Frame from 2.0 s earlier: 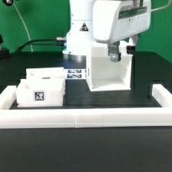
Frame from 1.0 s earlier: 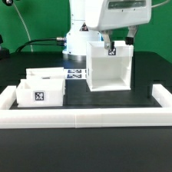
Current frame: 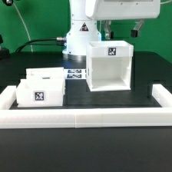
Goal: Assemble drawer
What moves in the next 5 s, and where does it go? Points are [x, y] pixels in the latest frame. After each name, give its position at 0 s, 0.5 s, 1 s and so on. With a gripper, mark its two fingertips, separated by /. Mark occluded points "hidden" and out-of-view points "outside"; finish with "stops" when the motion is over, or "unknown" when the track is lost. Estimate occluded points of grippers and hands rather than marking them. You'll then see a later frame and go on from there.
white drawer housing: [109, 65] [109, 65] [109, 65] [109, 66] [108, 66] [111, 69] [114, 77] [118, 80] [120, 80] [122, 78] [129, 77]
gripper: [112, 38]/[133, 37] [113, 44]/[136, 43] [118, 47]/[135, 46] [126, 47]/[128, 47] [127, 47]/[128, 47] [130, 49]/[131, 49] [135, 56]/[137, 56] [142, 60]/[144, 60] [145, 60]/[147, 60] [142, 59]/[144, 59] [146, 59]/[147, 59]

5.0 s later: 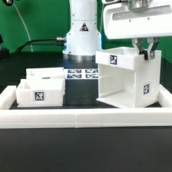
white drawer housing: [129, 77] [134, 77] [137, 77] [141, 79] [146, 82] [147, 84] stops
gripper: [146, 59]/[147, 59] [144, 60]/[144, 60] [143, 60]/[144, 60] [146, 62]/[146, 62] [154, 69]/[154, 69] [151, 68]/[158, 71] [150, 67]/[163, 72] [135, 52]/[156, 52] [126, 53]/[156, 51] [107, 54]/[140, 48] [93, 56]/[124, 53]

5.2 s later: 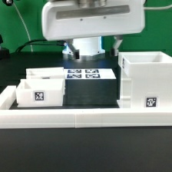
white drawer tray with knob: [41, 92] [41, 92] [41, 92] [41, 92] [41, 92] [41, 92] [41, 92] [41, 92] [42, 92] [43, 92] [45, 86]
gripper: [79, 58]/[109, 56] [67, 62]/[97, 60] [59, 69]/[88, 67] [50, 81]/[77, 79] [49, 90]/[76, 89] [50, 94]/[76, 92] [49, 94]/[75, 93] [56, 94]/[69, 93] [62, 94]/[63, 94] [62, 94]/[63, 94] [66, 84]/[68, 84]

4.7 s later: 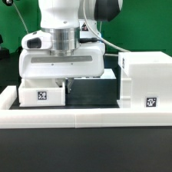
white drawer tray with knob: [43, 92] [47, 82] [55, 87] [63, 89] [76, 90] [80, 93] [86, 96] [93, 98] [94, 98] [98, 98] [102, 101]
gripper: [62, 93]/[64, 93] [66, 84]/[68, 84] [71, 85]/[73, 85] [72, 86]/[73, 86] [76, 87]/[76, 87] [73, 90]/[74, 89] [79, 93]/[79, 92] [83, 94]/[83, 93] [83, 94]/[83, 94] [87, 95]/[87, 94] [89, 96]/[89, 96]

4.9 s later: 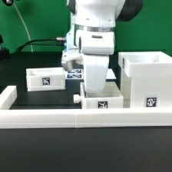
white drawer tray with knob: [101, 101] [105, 101] [107, 102] [108, 103] [109, 102] [111, 101] [112, 102] stops
gripper: [89, 96]/[89, 96] [93, 97]/[93, 96] [96, 98]/[96, 98] [96, 99]/[96, 98] [96, 99]/[96, 98] [98, 99]/[98, 98] [101, 99]/[101, 98] [101, 100]/[100, 97] [100, 89]/[99, 80] [86, 72]/[85, 64] [76, 84]/[76, 74]

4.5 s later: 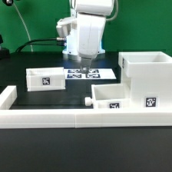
white drawer tray with knob: [113, 102] [114, 102] [114, 102] [119, 102] [135, 101] [140, 101] stops
gripper: [86, 72]/[85, 64] [76, 84]/[76, 74] [68, 98]/[69, 86] [89, 102]/[90, 89] [104, 100]/[106, 87] [110, 100]/[112, 87] [89, 94]/[93, 81] [67, 71]/[74, 61] [62, 70]/[76, 60] [50, 66]/[70, 58] [48, 65]/[70, 58]

